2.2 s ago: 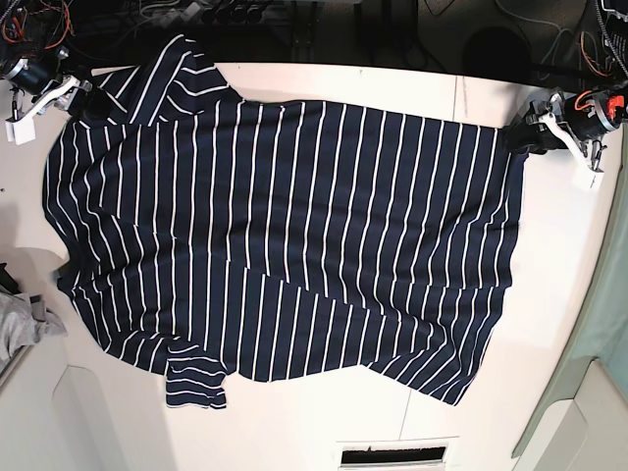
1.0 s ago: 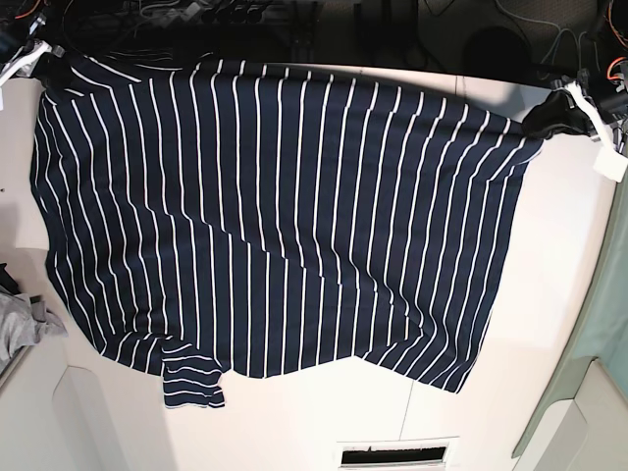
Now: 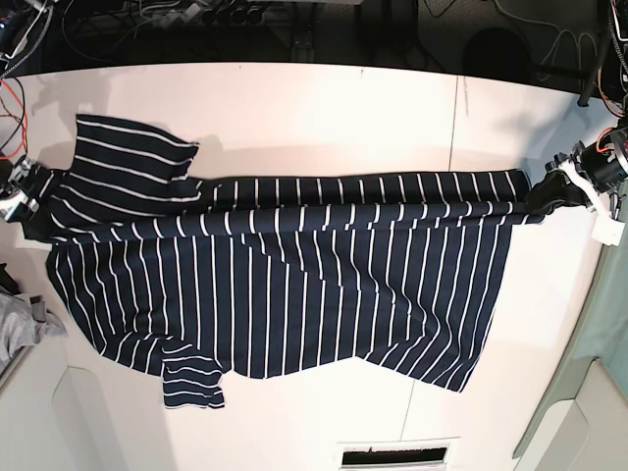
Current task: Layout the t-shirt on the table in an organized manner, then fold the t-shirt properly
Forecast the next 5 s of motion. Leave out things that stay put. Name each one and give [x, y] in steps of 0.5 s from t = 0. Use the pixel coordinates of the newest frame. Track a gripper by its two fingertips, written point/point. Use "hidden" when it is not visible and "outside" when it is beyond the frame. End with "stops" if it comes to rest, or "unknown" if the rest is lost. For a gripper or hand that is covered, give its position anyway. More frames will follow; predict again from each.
robot's left gripper: [528, 214]/[527, 213] [507, 234]/[506, 233] [504, 227]/[502, 227] [499, 227]/[497, 226] [502, 233]/[500, 233] [510, 243]/[508, 242] [540, 243]/[523, 243] [530, 201]/[507, 204] [533, 201]/[511, 208] [504, 199]/[496, 200] [506, 168]/[504, 168]
robot's right gripper: [41, 235]/[41, 235] [78, 256]/[61, 246] [64, 160]/[48, 149] [110, 159]/[107, 157] [110, 246]/[109, 246] [111, 274]/[93, 265] [78, 291]/[55, 278] [36, 215]/[14, 201] [47, 203]/[30, 185] [85, 217]/[79, 210] [78, 186]/[77, 185]

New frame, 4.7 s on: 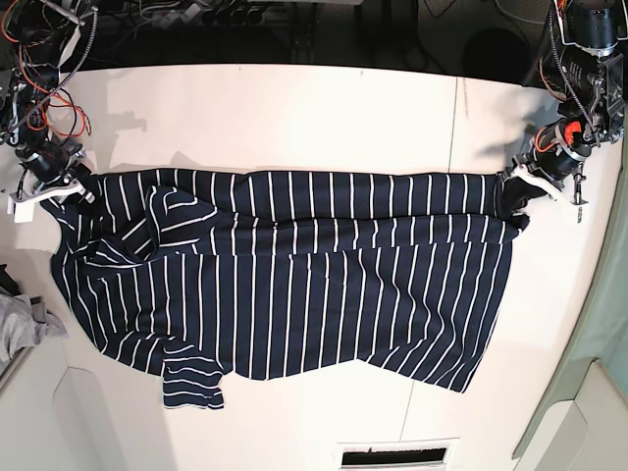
navy striped t-shirt: [276, 274] [277, 240] [273, 220] [272, 216] [271, 215] [270, 215] [270, 215] [270, 216] [270, 216] [269, 216] [266, 204]
robot's left gripper: [489, 195]/[488, 196] [511, 157]/[509, 156] [512, 148]/[510, 148] [522, 152]/[510, 149] [528, 201]/[515, 197] [527, 234]/[513, 229] [511, 234]/[489, 226] [514, 286]/[494, 285] [501, 297]/[481, 301] [475, 301]/[474, 301] [476, 302]/[475, 302]
robot's right gripper: [92, 214]/[91, 213] [70, 166]/[68, 166] [68, 136]/[67, 135] [57, 142]/[44, 137] [2, 207]/outside [41, 292]/[26, 286] [71, 274]/[55, 268] [85, 267]/[69, 261] [87, 254]/[71, 249] [80, 255]/[78, 255] [67, 273]/[66, 272]

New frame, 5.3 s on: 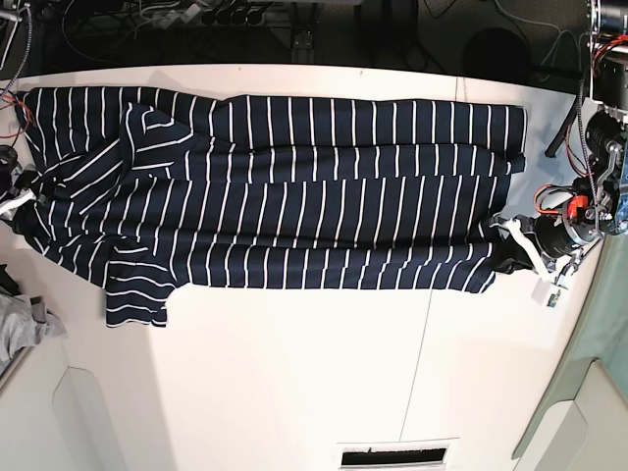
navy striped t-shirt: [263, 192] [264, 187] [265, 181] [263, 172] [261, 162] [258, 151] [260, 146] [263, 143] stops
robot's left gripper: [486, 274]/[485, 274] [483, 250]/[482, 250] [484, 250]/[482, 249] [482, 244]/[481, 243] [488, 249]/[487, 249] [496, 221]/[495, 221] [497, 180]/[496, 179] [509, 195]/[497, 187] [552, 209]/[533, 200] [531, 189]/[501, 180] [524, 173]/[495, 165]
robot's right gripper: [31, 242]/[29, 242] [32, 218]/[7, 209] [84, 294]/[56, 287] [152, 277]/[142, 277] [83, 307]/[82, 307] [45, 250]/[44, 250] [83, 165]/[81, 166] [104, 134]/[89, 131] [44, 155]/[43, 155] [64, 127]/[64, 127] [64, 128]/[64, 127]

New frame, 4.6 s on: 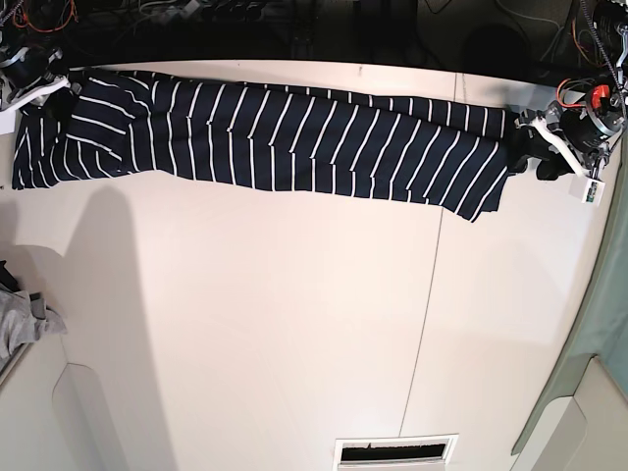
navy striped t-shirt: [263, 140] [263, 140] [263, 140] [265, 147] [228, 143] [197, 138] [188, 133] [188, 133] [189, 132] [189, 132] [172, 151]
robot's left gripper: [534, 186]/[503, 178] [519, 170]/[490, 161] [481, 155]/[459, 147] [482, 186]/[478, 184] [336, 157]/[332, 154] [263, 142]/[259, 139] [232, 136]/[207, 115] [213, 118]/[192, 92] [208, 129]/[186, 101] [281, 167]/[256, 146] [336, 151]/[311, 135]
robot's right gripper: [64, 128]/[64, 128] [64, 129]/[64, 129] [65, 130]/[65, 130] [67, 129]/[66, 129] [66, 130]/[66, 130] [66, 130]/[66, 130] [70, 133]/[63, 130] [18, 176]/outside [49, 159]/[25, 148] [54, 156]/[52, 155] [33, 216]/[32, 215]

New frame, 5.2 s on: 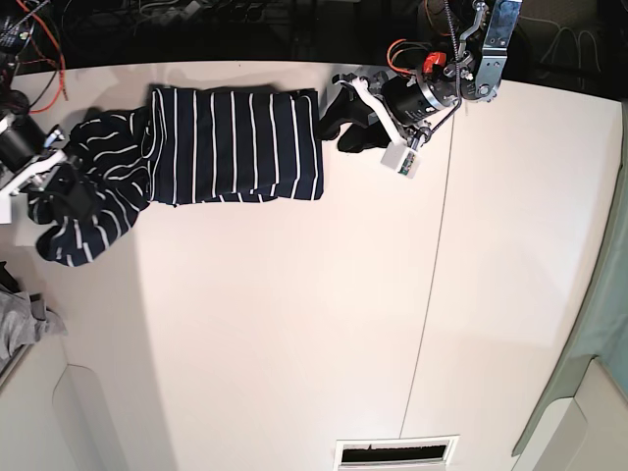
navy striped t-shirt: [186, 159] [242, 161] [256, 161] [257, 159] [257, 159] [263, 157] [276, 173] [289, 195] [300, 209] [310, 222] [313, 223]
robot's left gripper: [336, 145]/[312, 131] [335, 146]/[311, 132] [354, 153]/[330, 142] [405, 156]/[383, 145] [349, 159]/[344, 155] [285, 115]/[280, 111] [320, 157]/[315, 154] [355, 209]/[350, 206] [366, 270]/[361, 269] [344, 270]/[339, 268] [365, 231]/[360, 229]
robot's right gripper: [89, 227]/[87, 227] [299, 192]/[278, 198] [369, 179]/[336, 201] [302, 234]/[286, 243] [202, 246]/[201, 246] [208, 227]/[208, 227] [208, 224]/[208, 224] [215, 204]/[214, 204] [226, 183]/[226, 183] [228, 202]/[228, 202] [220, 255]/[220, 255]

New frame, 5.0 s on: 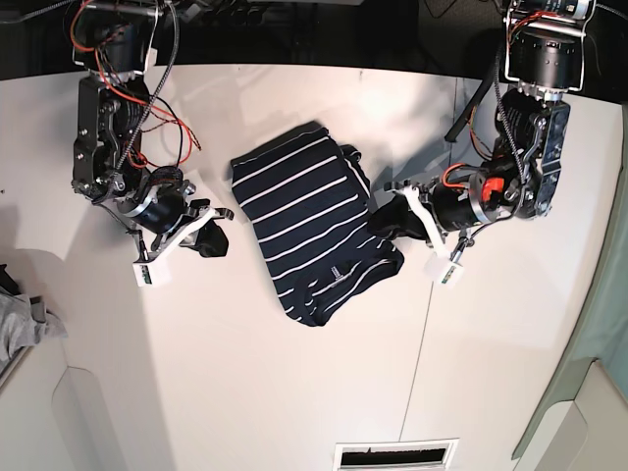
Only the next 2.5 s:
navy striped t-shirt: [313, 223] [320, 221] [334, 215] [339, 213] stops
robot's left gripper: [365, 231]/[360, 229] [358, 208]/[354, 205] [366, 207]/[362, 205] [415, 207]/[411, 203] [456, 65]/[451, 62] outside
robot's right gripper: [220, 255]/[220, 255] [265, 225]/[265, 225] [286, 208]/[286, 208] [232, 202]/[232, 202] [205, 83]/[205, 83] outside

